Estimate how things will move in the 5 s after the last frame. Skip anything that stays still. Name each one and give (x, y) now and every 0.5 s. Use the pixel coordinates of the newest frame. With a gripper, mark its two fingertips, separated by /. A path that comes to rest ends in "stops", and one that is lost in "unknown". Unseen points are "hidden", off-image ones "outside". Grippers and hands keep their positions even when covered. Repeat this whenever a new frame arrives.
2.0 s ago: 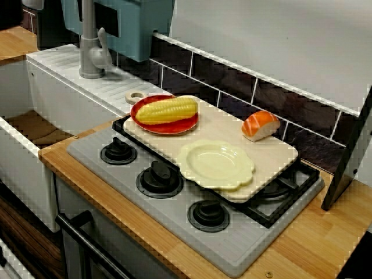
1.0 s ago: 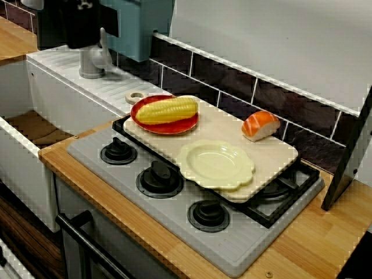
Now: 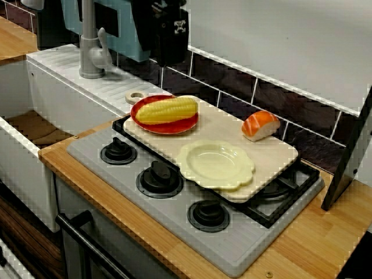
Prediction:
black robot gripper: (148, 49)/(170, 64) (154, 52)/(176, 67) (181, 64)/(203, 81) (208, 76)/(230, 96) (235, 88)/(257, 110) (236, 95)/(259, 117) (238, 95)/(262, 117) (240, 100)/(264, 122) (243, 105)/(266, 127) (243, 108)/(266, 129) (242, 110)/(265, 130)

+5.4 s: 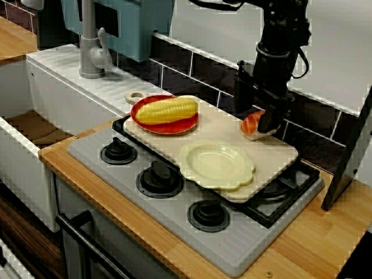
salmon sushi piece: (260, 126) (259, 125) (258, 125) (258, 125) (250, 119) (242, 107) (236, 112) (229, 125) (216, 129) (210, 130) (211, 133)
black robot gripper: (241, 111)/(264, 131) (242, 114)/(263, 133) (243, 116)/(262, 134) (244, 119)/(261, 135) (235, 116)/(253, 131) (226, 106)/(244, 120) (219, 109)/(238, 125) (211, 120)/(230, 138) (198, 122)/(216, 143) (193, 123)/(210, 144) (194, 125)/(210, 146)

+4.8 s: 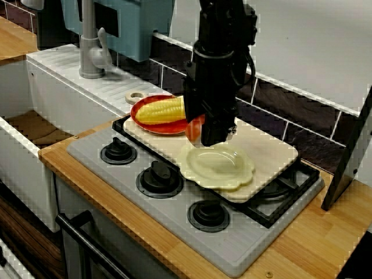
salmon sushi piece: (210, 130) (212, 137) (215, 148) (218, 159) stops
black robot gripper: (194, 123)/(210, 144) (194, 128)/(210, 150) (192, 131)/(210, 156) (191, 134)/(210, 162) (185, 120)/(206, 148) (174, 105)/(192, 130) (163, 99)/(180, 123) (158, 92)/(175, 115) (155, 90)/(173, 113) (157, 97)/(174, 119) (160, 101)/(176, 122)

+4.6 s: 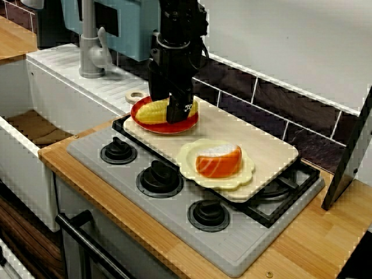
yellow corn cob: (167, 111) (167, 111) (168, 111) (168, 110) (169, 109) (171, 105) (190, 99) (212, 106) (225, 112) (233, 114) (230, 118)
black robot gripper: (158, 100)/(175, 121) (160, 102)/(176, 123) (161, 103)/(177, 122) (162, 102)/(176, 120) (162, 102)/(176, 118) (163, 97)/(177, 112) (182, 92)/(195, 107) (204, 98)/(218, 115) (217, 103)/(230, 120) (225, 106)/(237, 123) (222, 104)/(235, 123)

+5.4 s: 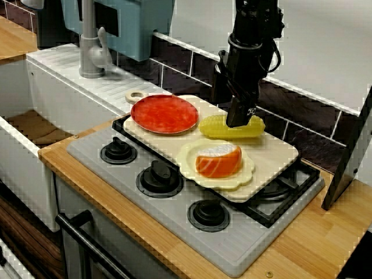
black robot gripper: (220, 102)/(235, 126) (216, 100)/(231, 123) (211, 93)/(226, 115) (209, 100)/(225, 124) (207, 111)/(226, 137) (202, 122)/(225, 148) (200, 126)/(224, 151) (201, 133)/(226, 157) (204, 143)/(230, 169) (208, 149)/(230, 176) (208, 148)/(228, 174)

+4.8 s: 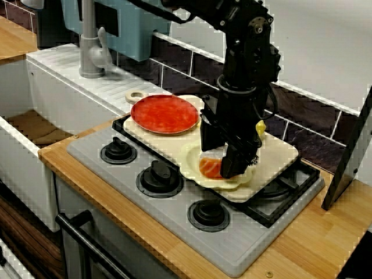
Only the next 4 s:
salmon sushi piece: (224, 162) (218, 154) (206, 124) (186, 113) (166, 107) (166, 110) (166, 114) stops
black robot gripper: (210, 149)/(230, 176) (204, 141)/(224, 166) (191, 112)/(212, 135) (172, 102)/(193, 123) (153, 98)/(173, 117) (154, 101)/(174, 121) (155, 104)/(177, 124) (173, 100)/(189, 122) (195, 89)/(205, 110)

